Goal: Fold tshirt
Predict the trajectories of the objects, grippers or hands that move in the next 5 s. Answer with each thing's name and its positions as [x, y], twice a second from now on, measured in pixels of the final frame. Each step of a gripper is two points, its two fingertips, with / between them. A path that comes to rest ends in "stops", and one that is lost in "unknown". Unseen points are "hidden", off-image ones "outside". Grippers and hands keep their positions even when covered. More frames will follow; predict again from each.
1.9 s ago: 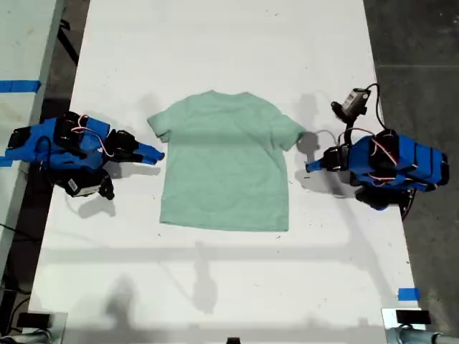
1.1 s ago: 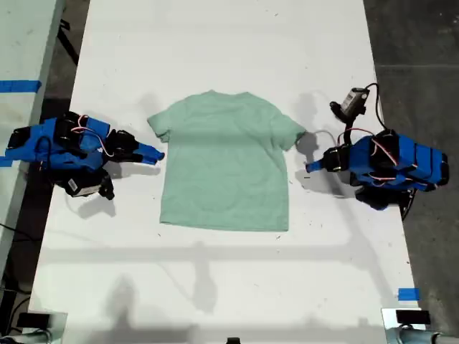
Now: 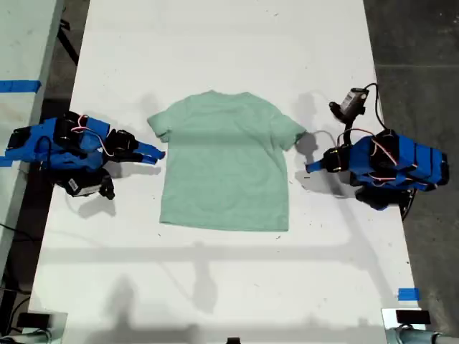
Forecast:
robot's left gripper: [157, 162]/[161, 158] [156, 165]/[156, 165] [159, 167]/[159, 167] [153, 156]/[153, 156] [143, 110]/[143, 110] [151, 107]/[160, 107] [153, 107]/[161, 107] [153, 108]/[161, 107] [153, 108]/[161, 107] [153, 107]/[163, 106] [155, 108]/[168, 107]
robot's right gripper: [309, 168]/[308, 168] [310, 168]/[309, 168] [310, 172]/[309, 172] [314, 162]/[314, 162] [320, 133]/[320, 133] [314, 120]/[299, 125] [308, 127]/[293, 133] [311, 123]/[310, 124] [281, 110]/[280, 111] [243, 131]/[235, 134] [249, 115]/[238, 119]

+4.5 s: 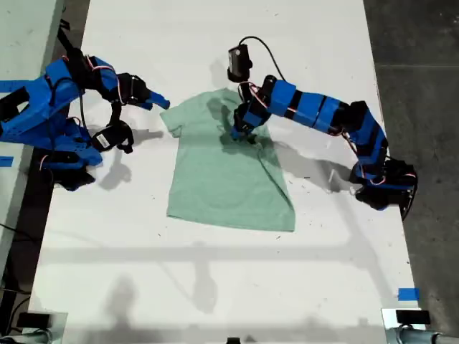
green t-shirt: [229, 162] [229, 162] [229, 162] [229, 162] [222, 158] [215, 153] [217, 155] stops
robot's left gripper: [153, 107]/[163, 106] [155, 108]/[168, 107] [155, 112]/[171, 111] [164, 115]/[179, 115] [164, 114]/[165, 114] [168, 92]/[169, 92] [222, 110]/[223, 110] [209, 94]/[226, 94] [173, 154]/[188, 155] [167, 177]/[182, 178] [168, 178]/[181, 180]
robot's right gripper: [243, 131]/[235, 134] [249, 115]/[238, 119] [294, 122]/[285, 126] [311, 131]/[304, 134] [316, 134]/[309, 137] [319, 137]/[312, 139] [320, 140]/[313, 142] [318, 146]/[310, 149] [300, 165]/[287, 172] [295, 180]/[280, 188] [283, 184]/[271, 191]

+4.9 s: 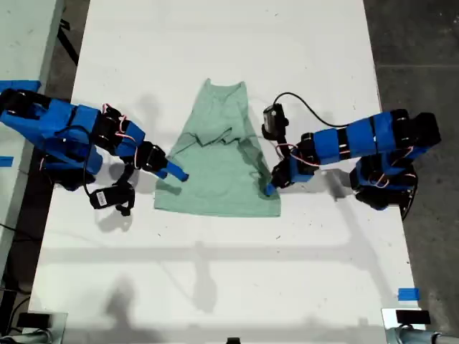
green t-shirt: [218, 156] [218, 156] [231, 158] [224, 158] [224, 158] [224, 158] [224, 158] [224, 158] [217, 158] [211, 158] [209, 158]
robot's left gripper: [168, 178]/[182, 179] [167, 181]/[180, 183] [167, 181]/[180, 183] [167, 183]/[180, 185] [167, 184]/[180, 185] [164, 176]/[178, 178] [160, 172]/[177, 175] [168, 177]/[182, 179] [172, 175]/[173, 175] [162, 169]/[162, 169] [175, 169]/[176, 170]
robot's right gripper: [283, 184]/[271, 190] [278, 182]/[275, 184] [288, 176]/[287, 177] [251, 183]/[251, 183] [258, 184]/[242, 191] [275, 174]/[260, 180] [285, 173]/[271, 179] [285, 174]/[271, 179] [285, 176]/[272, 181] stops

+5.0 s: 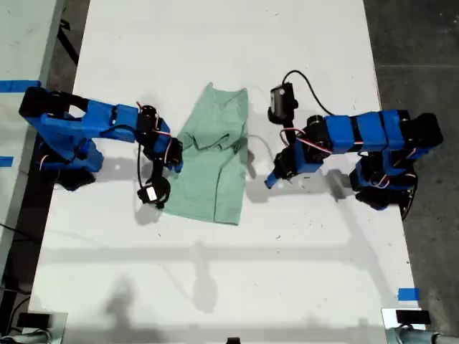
green t-shirt: [209, 158] [212, 158] [212, 158] [212, 158] [212, 158] [212, 158] [214, 158] [217, 158] [220, 159] [223, 158] [223, 156]
robot's left gripper: [175, 169]/[176, 170] [204, 179]/[213, 181] [187, 176]/[204, 178] [162, 196]/[176, 198] [166, 205]/[180, 209] [173, 211]/[185, 215] [181, 215]/[183, 215] [188, 238]/[189, 239] [193, 236]/[194, 236] [207, 139]/[208, 139] [180, 92]/[200, 89]
robot's right gripper: [286, 177]/[273, 182] [286, 180]/[273, 185] [287, 185]/[274, 190] [265, 196]/[248, 205] [258, 202]/[240, 212] [253, 206]/[235, 215] [245, 214]/[242, 216] [257, 229]/[256, 230] [249, 217]/[248, 218] [244, 148]/[243, 148] [289, 108]/[266, 112]

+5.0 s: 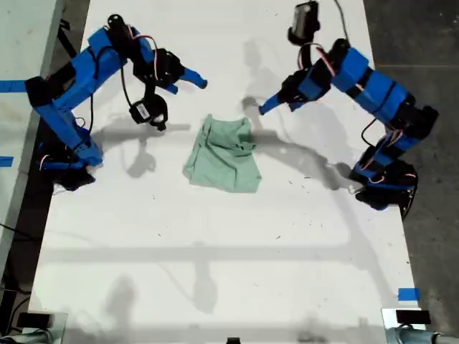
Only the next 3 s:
robot's left gripper: [180, 92]/[200, 89] [157, 127]/[164, 125] [151, 170]/[151, 170] [153, 174]/[154, 173] stops
robot's right gripper: [289, 108]/[266, 112] [329, 144]/[315, 144] [317, 178]/[317, 178] [277, 167]/[277, 167] [239, 176]/[239, 176] [247, 140]/[247, 140] [277, 100]/[277, 100]

